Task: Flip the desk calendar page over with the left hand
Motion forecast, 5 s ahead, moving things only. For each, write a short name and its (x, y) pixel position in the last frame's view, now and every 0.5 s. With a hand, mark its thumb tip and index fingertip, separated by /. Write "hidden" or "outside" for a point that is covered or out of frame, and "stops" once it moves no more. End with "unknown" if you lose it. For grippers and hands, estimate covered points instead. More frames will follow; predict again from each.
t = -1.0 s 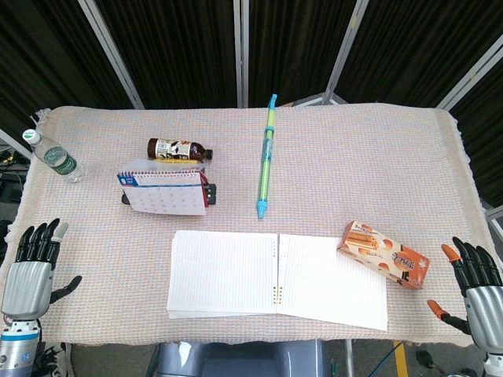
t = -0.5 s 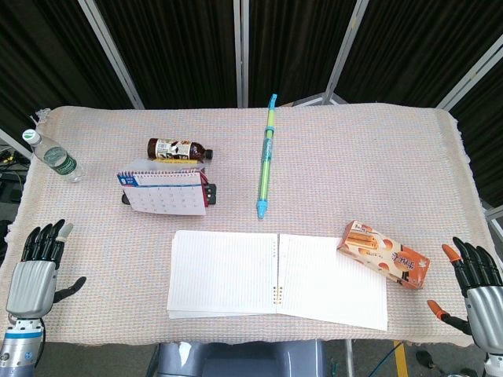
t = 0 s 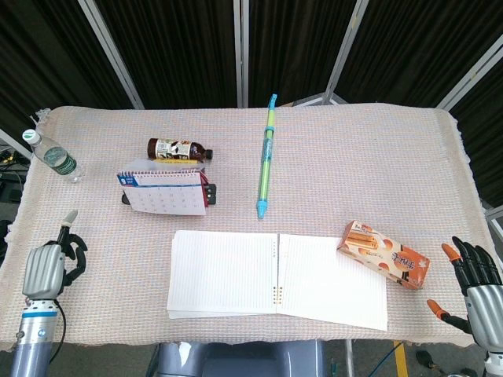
spiral-bound desk calendar: (165, 189) (165, 189) (165, 189) (165, 189) (165, 192) (165, 191) (165, 188) (168, 186) (175, 183) (181, 184) (182, 180)
left robot hand: (80, 249)/(75, 211) (108, 236)/(108, 207) (123, 229)/(124, 203) (127, 228)/(129, 203) (135, 223)/(137, 203) (124, 228)/(127, 205) (128, 229)/(130, 205) (141, 221)/(144, 200) (154, 213)/(158, 195) (167, 209)/(171, 193) (175, 202)/(177, 181)
right robot hand: (428, 301)/(442, 244) (429, 300)/(443, 243) (431, 298)/(448, 241) (431, 296)/(448, 240) (433, 295)/(450, 240) (431, 299)/(448, 243) (432, 299)/(449, 243) (435, 298)/(453, 241) (437, 296)/(457, 240) stops

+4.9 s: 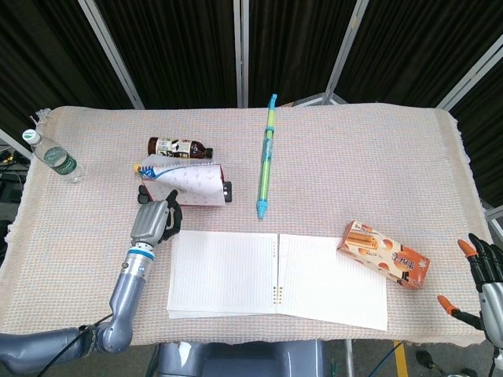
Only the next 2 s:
spiral-bound desk calendar: (183, 183) (179, 169) (180, 167) (185, 190) (185, 190)
left robot hand: (176, 204)/(178, 188) (171, 193)/(175, 156) (171, 208)/(175, 154) (172, 206)/(175, 152) (168, 198)/(167, 143)

